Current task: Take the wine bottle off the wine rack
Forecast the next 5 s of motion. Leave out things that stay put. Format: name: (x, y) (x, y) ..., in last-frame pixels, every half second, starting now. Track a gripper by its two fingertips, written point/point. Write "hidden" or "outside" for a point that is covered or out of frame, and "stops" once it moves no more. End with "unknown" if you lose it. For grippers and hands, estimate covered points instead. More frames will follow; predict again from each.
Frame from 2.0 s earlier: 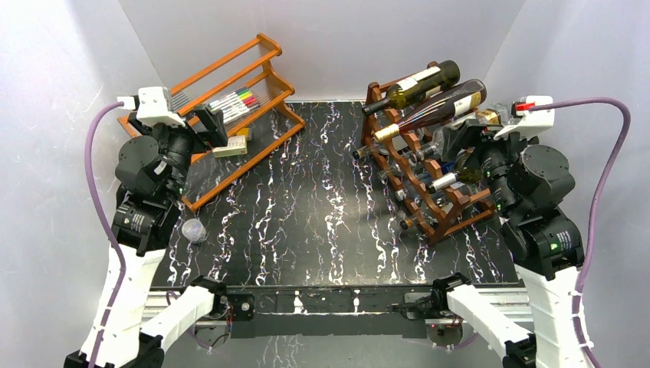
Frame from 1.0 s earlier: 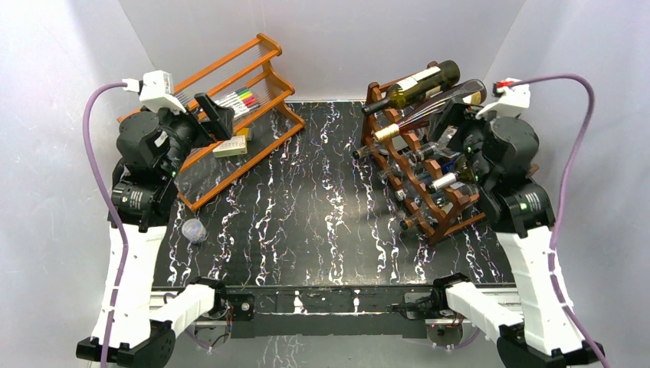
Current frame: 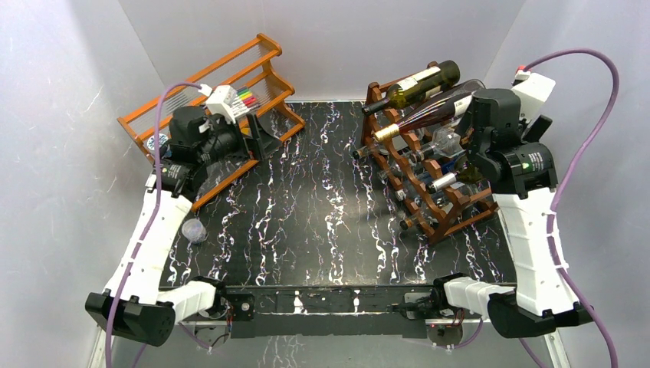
green wine bottle with silver neck: (485, 161) (485, 161) (485, 161) (485, 161) (485, 161) (484, 161) (466, 136) (416, 102) (346, 110) (330, 116) (320, 128)
robot's left gripper: (257, 139)/(281, 142) (267, 150)/(293, 159) (266, 152)/(293, 162) (265, 152)/(292, 162) (265, 153)/(293, 163) (266, 152)/(294, 162) (270, 152)/(297, 159) (273, 152)/(299, 158) (268, 157)/(295, 164) (286, 150)/(306, 177) (313, 144)/(326, 174)
robot's right gripper: (476, 122)/(513, 141) (494, 141)/(524, 166) (492, 142)/(517, 169) (489, 141)/(507, 171) (488, 140)/(501, 171) (486, 143)/(497, 171) (490, 135)/(501, 165) (452, 97)/(467, 122) (354, 86)/(372, 104) (322, 92)/(337, 114) (315, 103)/(328, 126)

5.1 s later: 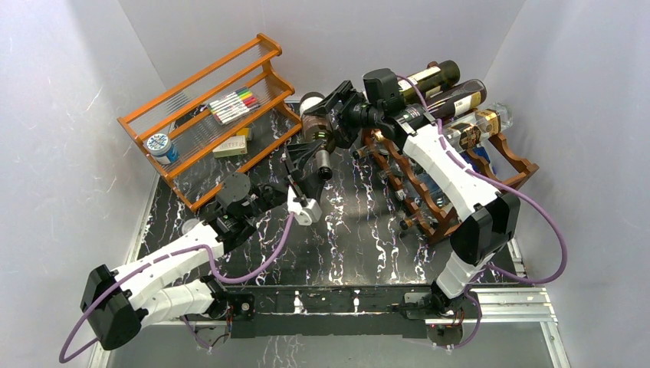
green wine bottle with silver neck: (317, 131) (310, 141) (298, 150) (282, 179) (285, 159) (287, 141) (286, 131) stops
robot's left gripper: (324, 144)/(333, 163) (331, 152)/(334, 159) (313, 158)/(317, 166) (295, 149)/(301, 155) (277, 105)/(284, 106) (284, 103)/(290, 105) (279, 98)/(292, 102) (263, 92)/(292, 99) (260, 124)/(288, 134) (274, 136)/(300, 150) (283, 141)/(309, 158)
robot's right gripper: (306, 114)/(319, 138) (302, 120)/(315, 146) (312, 118)/(328, 144) (321, 118)/(344, 125) (383, 110)/(415, 104) (392, 122)/(427, 115) (395, 123)/(430, 116) (395, 125)/(431, 119) (399, 140)/(435, 139) (438, 117)/(474, 131) (487, 112)/(513, 138)

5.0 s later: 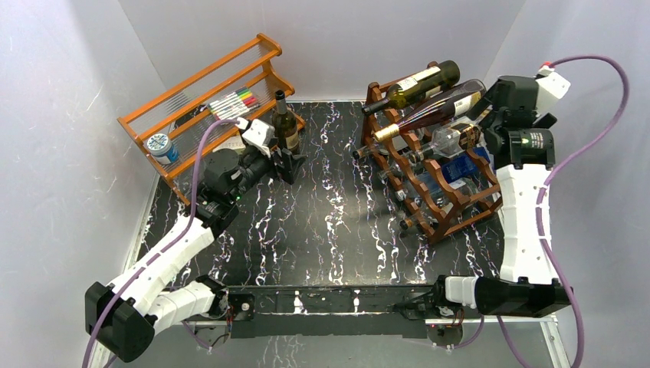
clear square glass bottle: (464, 133) (464, 133) (464, 133) (464, 133) (464, 134) (463, 135) (467, 125) (435, 100) (355, 104) (309, 126) (288, 147)
robot's left gripper: (280, 139)/(306, 155) (285, 144)/(311, 161) (287, 145)/(312, 163) (288, 146)/(313, 163) (288, 146)/(313, 163) (288, 146)/(313, 164) (290, 148)/(315, 165) (303, 162)/(321, 190) (297, 134)/(318, 167) (296, 138)/(309, 158) (298, 141)/(305, 151)
robot's right gripper: (482, 111)/(511, 135) (483, 118)/(504, 144) (470, 116)/(484, 143) (470, 117)/(477, 142) (470, 117)/(473, 139) (469, 119)/(472, 142) (474, 103)/(476, 127) (417, 67)/(420, 90) (336, 92)/(342, 115) (304, 107)/(311, 132) (297, 106)/(302, 131)

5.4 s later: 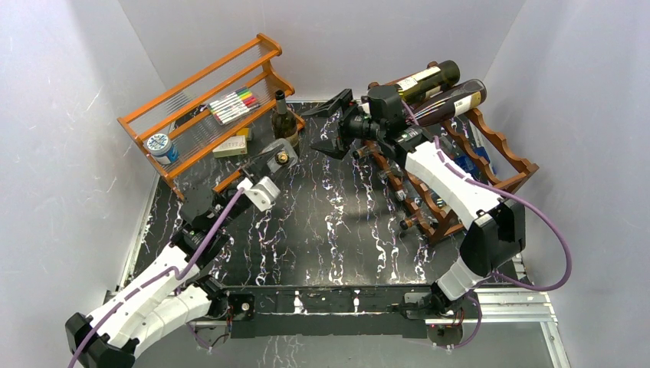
clear square glass bottle: (272, 163) (256, 183) (255, 160) (263, 152) stops
robot's left gripper: (285, 146)/(291, 153) (263, 136)/(271, 140) (243, 120)/(251, 120) (254, 116)/(262, 117) (245, 113)/(271, 117) (232, 103)/(267, 111) (248, 112)/(283, 124) (259, 115)/(292, 129) stops
robot's right gripper: (303, 116)/(311, 145) (306, 108)/(323, 119) (370, 108)/(400, 100) (394, 111)/(429, 104) (393, 116)/(429, 109) (390, 132)/(426, 129) (425, 108)/(458, 121) (441, 96)/(462, 119) (434, 96)/(446, 121) (432, 96)/(441, 122) (430, 95)/(434, 120)

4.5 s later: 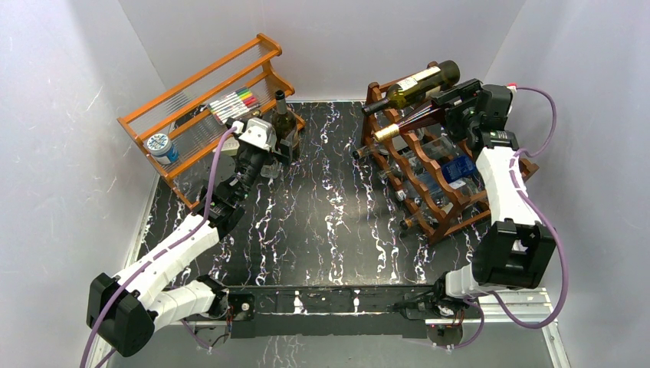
robot's left gripper: (261, 115)/(293, 130) (262, 116)/(295, 130) (263, 116)/(296, 131) (264, 116)/(296, 131) (265, 117)/(297, 132) (267, 117)/(299, 133) (269, 118)/(300, 133) (269, 118)/(300, 134) (271, 119)/(301, 134) (273, 120)/(303, 136) (276, 121)/(305, 137)
robot's right gripper: (433, 95)/(443, 121) (430, 95)/(436, 121) (427, 93)/(429, 119) (425, 95)/(426, 117) (424, 98)/(424, 120) (425, 101)/(425, 122) stops

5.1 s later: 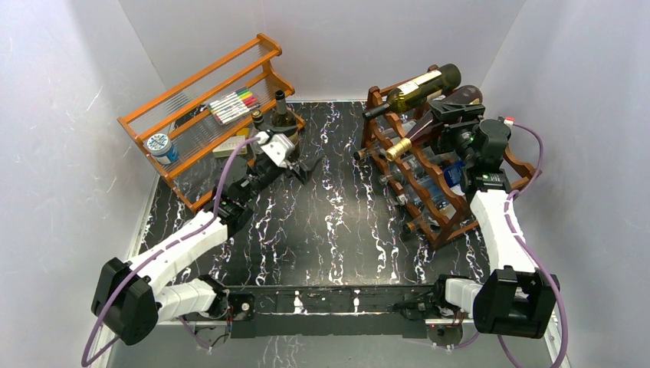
reddish wine bottle with gold neck: (440, 119) (436, 111) (425, 111) (407, 111) (391, 113) (375, 122) (351, 122) (309, 160) (284, 177) (251, 166) (241, 163)
robot's left gripper: (300, 128)/(324, 153) (359, 139)/(374, 172) (393, 118)/(406, 149) (401, 118)/(414, 148) (395, 124)/(400, 132) (378, 127)/(384, 136) (348, 106)/(355, 113) (318, 125)/(326, 128) (267, 131)/(274, 132) (225, 123)/(232, 122) (221, 121)/(239, 121)
robot's right gripper: (431, 101)/(426, 124) (429, 91)/(420, 117) (414, 93)/(404, 121) (398, 89)/(390, 119) (374, 98)/(368, 129) (364, 103)/(360, 136) (361, 97)/(359, 132) (367, 73)/(375, 94) (400, 77)/(432, 79) (404, 83)/(438, 82) (402, 87)/(436, 86)

